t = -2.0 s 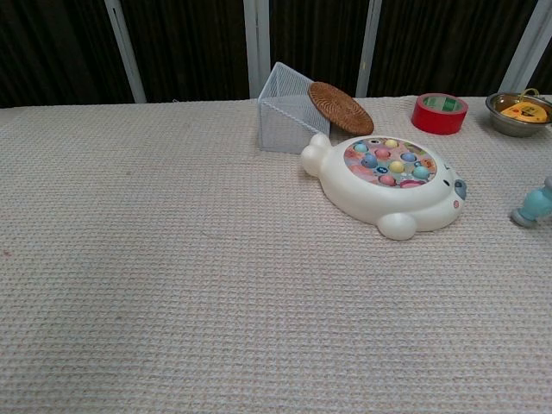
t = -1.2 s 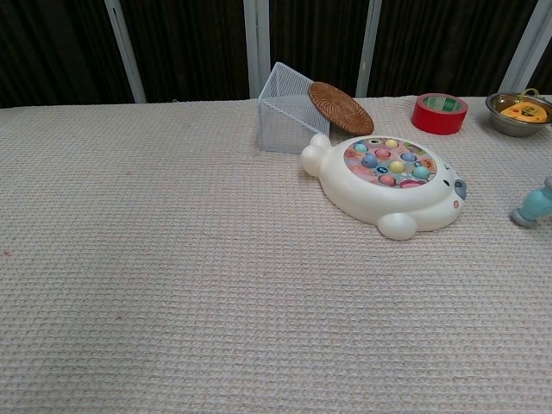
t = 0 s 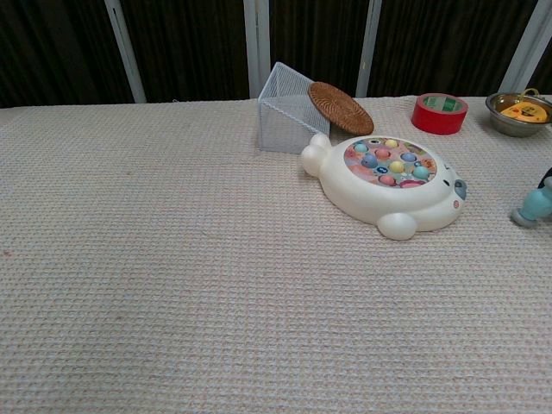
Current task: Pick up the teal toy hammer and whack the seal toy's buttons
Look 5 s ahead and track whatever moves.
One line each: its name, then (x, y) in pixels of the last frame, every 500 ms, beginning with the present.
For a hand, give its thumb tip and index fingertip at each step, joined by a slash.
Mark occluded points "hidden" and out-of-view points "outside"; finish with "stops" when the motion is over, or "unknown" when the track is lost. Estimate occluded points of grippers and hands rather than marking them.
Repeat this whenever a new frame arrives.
teal toy hammer: (538, 204) (538, 204) (538, 204) (537, 203) (535, 201) (535, 198) (526, 162) (476, 127) (446, 143) (443, 147) (442, 149)
black five-fingered robot hand: (550, 217)/(538, 189) (550, 217)/(536, 190) (550, 216)/(539, 191) (545, 213)/(537, 193) (541, 213)/(542, 192) (543, 210)/(546, 190) (532, 172)/(538, 159) (478, 135)/(480, 120) (448, 148)/(448, 133) (446, 152)/(447, 137) (445, 154)/(446, 140)

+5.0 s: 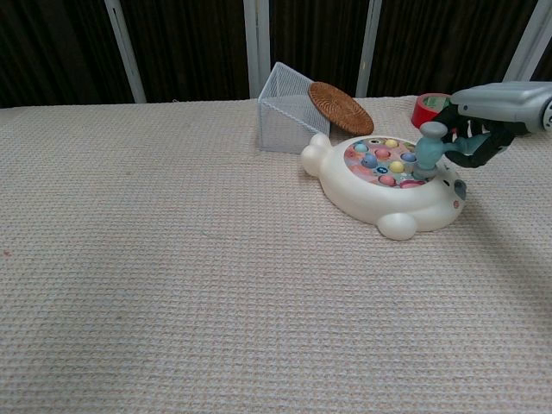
teal toy hammer: (442, 149) (455, 130) (500, 150) (516, 171) (520, 185) (523, 192) (526, 195) (528, 196) stops
black five-fingered robot hand: (445, 154)/(446, 140) (457, 137)/(458, 122) (503, 158)/(505, 144) (522, 179)/(525, 166) (527, 193)/(531, 179) (529, 201)/(533, 186) (533, 205)/(535, 190) (536, 208)/(536, 190) (539, 219)/(530, 188) (538, 219)/(514, 189) (538, 215)/(508, 176)

